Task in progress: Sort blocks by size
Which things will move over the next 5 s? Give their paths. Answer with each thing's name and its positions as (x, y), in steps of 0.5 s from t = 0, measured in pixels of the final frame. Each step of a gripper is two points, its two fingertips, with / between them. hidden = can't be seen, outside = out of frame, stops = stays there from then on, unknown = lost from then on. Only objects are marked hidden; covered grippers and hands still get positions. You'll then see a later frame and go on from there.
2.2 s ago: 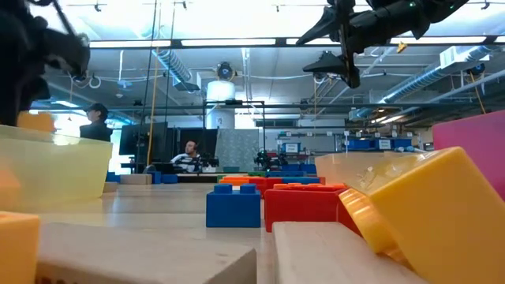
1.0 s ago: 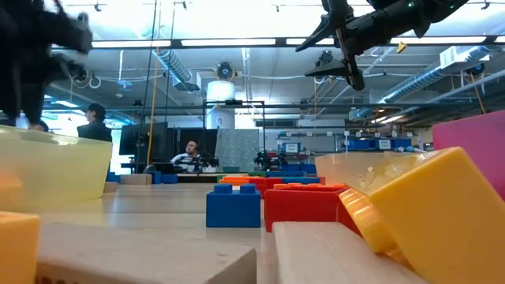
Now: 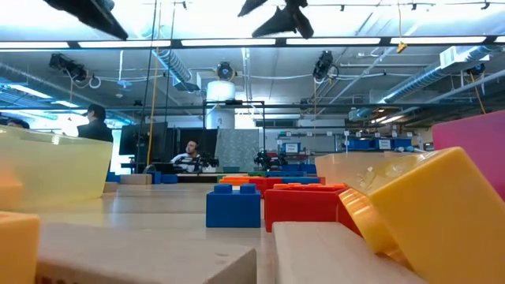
red toy brick: (265, 188) (265, 188) (265, 188) (264, 187) (261, 174) (257, 153) (280, 84) (357, 13) hidden hidden hidden
robot's left gripper: (127, 36)/(114, 28) (130, 34)/(119, 24) (130, 34)/(119, 24) (131, 39)/(121, 29) (131, 40)/(121, 30) (131, 40)/(121, 30) (131, 40)/(121, 30) (141, 25)/(134, 10) (145, 19)/(137, 3) stops
robot's right gripper: (241, 20)/(254, 38) (267, 97)/(272, 107) (274, 165)/(272, 165) (265, 176)/(265, 176) (260, 187)/(261, 187) (261, 182)/(261, 183) (286, 83)/(287, 91) outside outside outside outside

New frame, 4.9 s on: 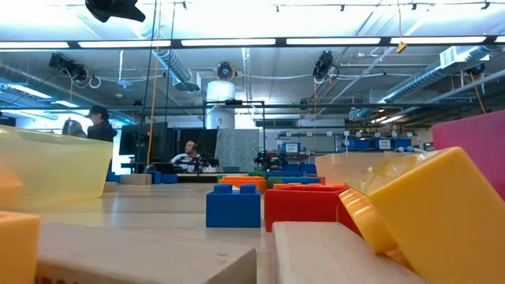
robot's left gripper: (145, 19)/(137, 4) (145, 19)/(137, 3) (144, 19)/(137, 3) (144, 20)/(137, 3) (144, 20)/(137, 3) (144, 20)/(137, 3) (144, 20)/(137, 3) (156, 24)/(151, 7) (177, 18)/outside stops

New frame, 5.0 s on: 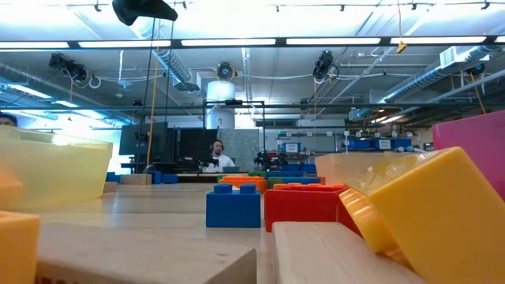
robot's left gripper: (177, 17)/outside (177, 17)/outside (177, 17)/outside (186, 0)/outside (175, 0)/outside (147, 17)/(145, 4) (143, 17)/(141, 5) (152, 64)/(154, 54) (155, 115)/(164, 108) (151, 129)/(156, 127) (138, 156)/(138, 155)
robot's right gripper: outside outside outside outside (386, 39)/(404, 50) (352, 62)/(370, 68) (349, 71)/(367, 76) (345, 70)/(361, 75) (341, 80)/(353, 81) (329, 81)/(339, 83) (316, 77)/(327, 81)

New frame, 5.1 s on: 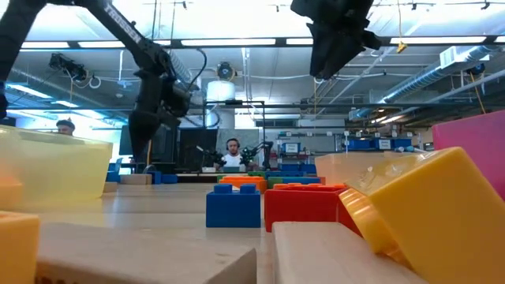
wooden block: (136, 179) (141, 180) (150, 181) (150, 181) (150, 181) (150, 181) (167, 157) (196, 93) (241, 40) (276, 22) (298, 18)
robot's left gripper: (134, 161)/(134, 160) (131, 174)/(132, 172) (140, 165)/(143, 162) (157, 169)/(155, 165) (160, 177)/(156, 177) (153, 184)/(150, 185) (168, 163)/(169, 161) (205, 84)/(207, 80) (247, 37)/(249, 30) (280, 28)/(283, 19) (304, 23)/(306, 13)
robot's right gripper: (313, 76)/(325, 80) (312, 78)/(324, 81) (312, 81)/(324, 84) (312, 82)/(324, 85) (312, 82)/(324, 85) (312, 82)/(323, 84) (316, 83)/(327, 85) (334, 82)/(341, 84) (317, 51)/(319, 56) (311, 37)/(315, 48) (307, 22)/(313, 46)

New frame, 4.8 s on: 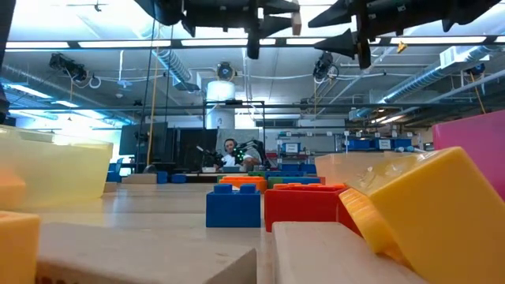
wooden block: (296, 17) (301, 21) (307, 24) (327, 51) (350, 83) (374, 115) hidden hidden hidden hidden hidden
robot's left gripper: (298, 19)/(300, 9) (311, 23)/(312, 12) (310, 23)/(312, 8) (303, 29)/(305, 11) (274, 37)/(272, 21) (226, 70)/(230, 61) (185, 68)/(190, 61) (164, 87)/(169, 80) (163, 86)/(168, 79) (164, 84)/(169, 78) (132, 83)/(141, 81)
robot's right gripper: (308, 27)/(313, 47) (306, 22)/(311, 46) (307, 25)/(309, 34) (307, 27)/(309, 37) (316, 55)/(321, 61) (369, 117)/(378, 118) (376, 158)/(386, 158) (365, 164)/(382, 165) (357, 141)/(373, 144) (345, 97)/(357, 102) (345, 97)/(356, 102)

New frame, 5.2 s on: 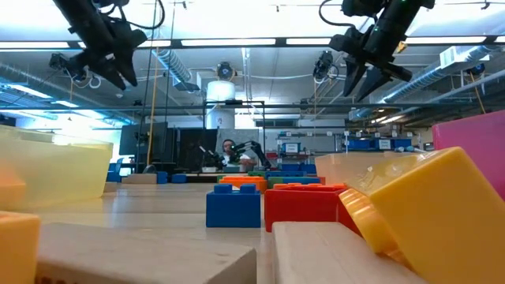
small blue toy brick: hidden hidden hidden hidden (110, 183) (110, 183) (126, 174) (138, 170) (146, 177) (153, 184) (153, 184)
robot's left gripper: (126, 90)/(136, 87) (137, 115)/(146, 109) (112, 145)/(104, 143) (109, 165)/(100, 165) (106, 178)/(96, 179) (109, 183)/(102, 184) (134, 167)/(129, 167) (140, 164)/(136, 163) (150, 166)/(148, 166) (161, 165)/(160, 164) (169, 164)/(161, 163)

